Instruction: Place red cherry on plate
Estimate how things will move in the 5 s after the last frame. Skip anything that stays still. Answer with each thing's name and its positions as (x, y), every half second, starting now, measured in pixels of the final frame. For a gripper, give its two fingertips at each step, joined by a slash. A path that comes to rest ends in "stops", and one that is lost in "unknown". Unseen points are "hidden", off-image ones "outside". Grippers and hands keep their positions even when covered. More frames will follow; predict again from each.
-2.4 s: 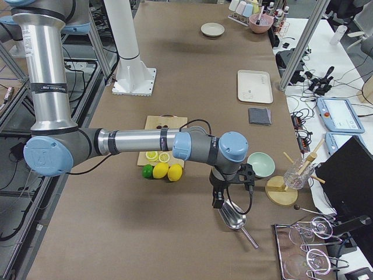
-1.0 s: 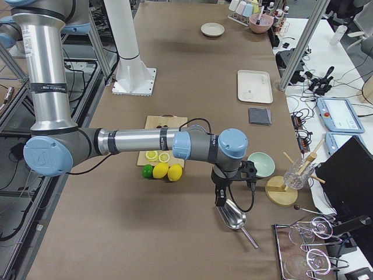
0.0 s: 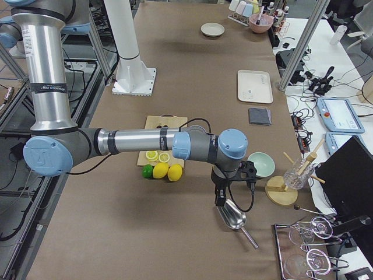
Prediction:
round cream plate: (213, 29) (213, 29) (213, 29) (213, 29) (213, 29) (213, 29) (212, 29) (211, 30) (210, 30) (213, 37) (217, 47)
robot's left gripper: outside/(206, 1) outside/(206, 1) outside/(206, 1) outside/(207, 1) (214, 2)/(210, 7) (211, 20)/(209, 24) (208, 27)/(206, 31) (207, 29)/(205, 31) (206, 31)/(206, 31) (214, 28)/(214, 28) (222, 30)/(223, 30)
robot's right gripper: (217, 181)/(218, 203) (217, 181)/(217, 202) (217, 180)/(218, 202) (218, 179)/(218, 201) (218, 176)/(217, 197) (218, 175)/(218, 196) (219, 173)/(219, 194) (219, 172)/(219, 194) (220, 171)/(219, 192) stops

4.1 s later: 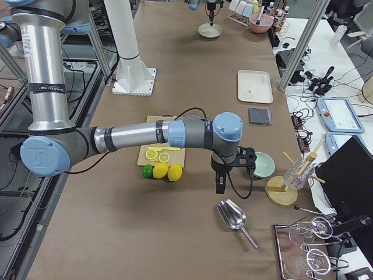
round cream plate: (210, 30) (214, 40) (218, 50) (219, 61) (205, 82) (204, 83) stops
robot's left gripper: (208, 31)/(208, 31) (217, 27)/(217, 27) (222, 35)/(223, 35) (212, 59)/(212, 60) (198, 79)/(198, 79) (196, 81)/(196, 82) (204, 65)/(207, 69) (214, 55)/(215, 59) (218, 50)/(219, 54) stops
robot's right gripper: (220, 170)/(219, 191) (219, 169)/(219, 190) (219, 169)/(219, 190) (219, 169)/(219, 190) (220, 166)/(220, 187) (221, 144)/(220, 163) (208, 112)/(204, 128) (191, 105)/(186, 118) (173, 108)/(171, 120) (167, 117)/(165, 128) (169, 121)/(167, 131)

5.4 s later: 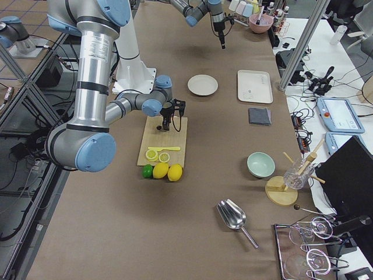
pair of dark red cherries: (162, 127) (166, 119) (170, 111) (180, 99) (193, 86) (196, 86) (199, 85) (200, 85) hidden hidden hidden
robot's left gripper: (219, 49)/(220, 54) (219, 49)/(220, 54) (222, 45)/(223, 50) (226, 30)/(226, 36) (221, 16)/(220, 21) (217, 12)/(217, 18) (217, 12)/(217, 17) (217, 10)/(217, 16) (217, 4)/(216, 9) outside/(214, 3) outside/(213, 3)
robot's right gripper: (169, 124)/(167, 131) (168, 126)/(167, 129) (171, 117)/(170, 119) (185, 96)/(185, 98) (201, 81)/(201, 83) (210, 80)/(210, 81) (205, 82)/(205, 85) (208, 75)/(208, 84) (221, 94)/(222, 106) (222, 148)/(226, 166) (214, 186)/(217, 209)

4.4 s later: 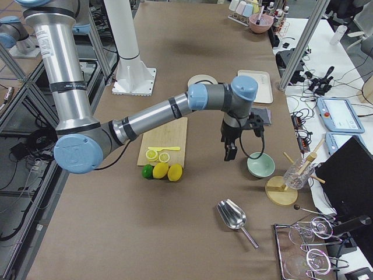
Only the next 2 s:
robot's right gripper: (223, 140)/(227, 157) (215, 184)/(218, 206) (216, 187)/(217, 210) stops

